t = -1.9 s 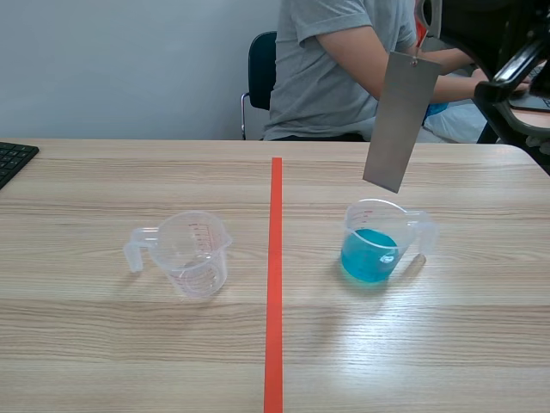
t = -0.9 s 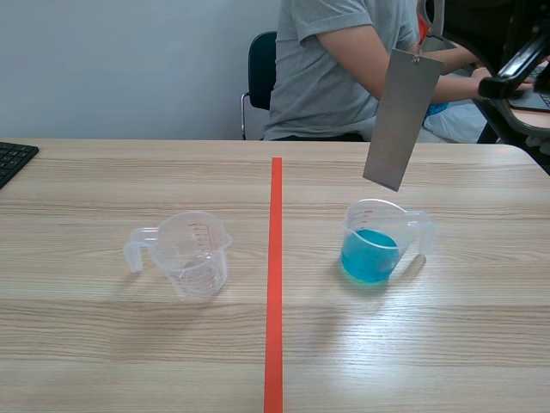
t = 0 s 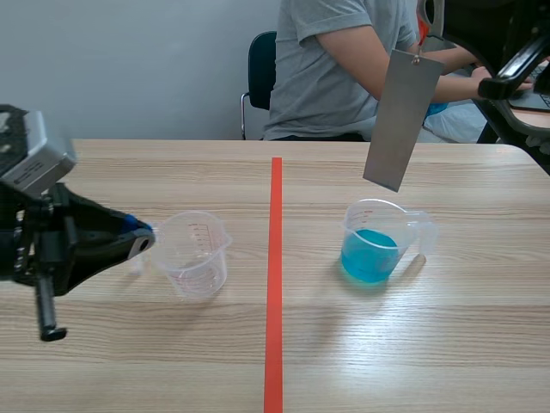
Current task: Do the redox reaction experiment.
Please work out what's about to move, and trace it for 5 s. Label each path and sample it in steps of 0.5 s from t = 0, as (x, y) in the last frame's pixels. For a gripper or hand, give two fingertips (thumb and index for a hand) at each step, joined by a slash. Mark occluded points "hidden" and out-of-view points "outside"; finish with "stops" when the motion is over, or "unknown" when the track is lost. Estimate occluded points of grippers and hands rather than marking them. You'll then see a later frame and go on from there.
metal strip with red tag: (404, 116) (404, 116) (402, 116) (403, 117) (403, 117) (403, 117) (403, 117) (405, 115) (373, 108) (305, 107) (219, 122)
hand on the left: (512, 74)/(530, 83) (512, 74)/(530, 83) (512, 74)/(530, 83) (512, 74)/(530, 83) (512, 74)/(530, 83) (512, 74)/(530, 83) (508, 73)/(527, 80) (499, 68)/(520, 71) (492, 65)/(515, 65) stops
robot's left gripper: (146, 232)/(146, 232) (253, 209)/(253, 209) (314, 190)/(314, 190) (337, 181)/(337, 181) (337, 176)/(337, 176) (338, 174)/(338, 174) (338, 174)/(338, 174) (231, 184)/(231, 184) (36, 274)/(36, 274) outside outside
robot's right gripper: (428, 6)/(430, 4) (428, 6)/(430, 4) (428, 4)/(430, 3) (428, 6)/(430, 4) (428, 7)/(429, 5) (428, 7)/(429, 5) (428, 7)/(429, 5) (430, 2)/(432, 1) (394, 13)/(396, 12) outside (205, 9)/(207, 7)

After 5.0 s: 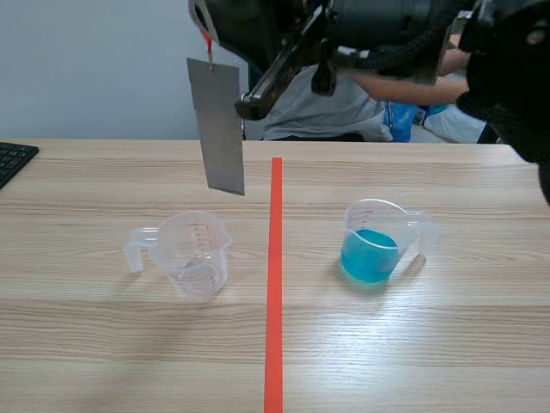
metal strip with red tag: (219, 122) (170, 153) (161, 168) (183, 196) (195, 220) (166, 257) (160, 265) stops
hand on the left: (492, 65)/(514, 63) (492, 65)/(514, 63) (493, 65)/(516, 62) (474, 85)/(492, 89) (425, 138)/(432, 151) outside outside outside outside outside outside
robot's left gripper: outside outside outside outside outside outside outside outside outside/(18, 361) outside/(67, 300) (15, 217)/(101, 275)
robot's right gripper: (205, 9)/(207, 7) (144, 60)/(146, 59) (130, 85)/(132, 83) (173, 134)/(175, 132) (179, 168)/(181, 166) (109, 219)/(156, 153) (59, 177)/(149, 92) (305, 185)/(372, 120) (358, 224)/(438, 143) (357, 233)/(436, 151) (357, 237)/(436, 155)

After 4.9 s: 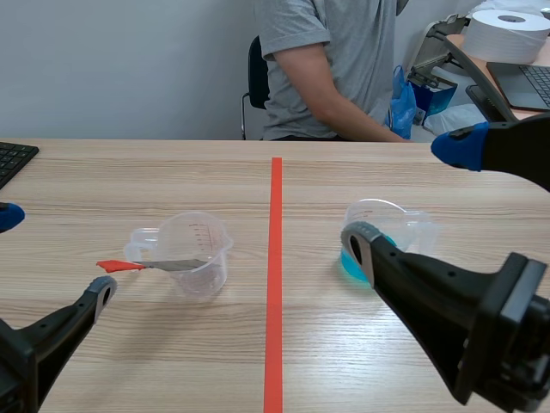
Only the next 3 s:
robot's left gripper: (13, 216)/(99, 274) (15, 216)/(101, 274) (15, 216)/(101, 274) (15, 216)/(101, 274) (15, 216)/(101, 274) (15, 216)/(101, 274) (16, 234)/(99, 291)

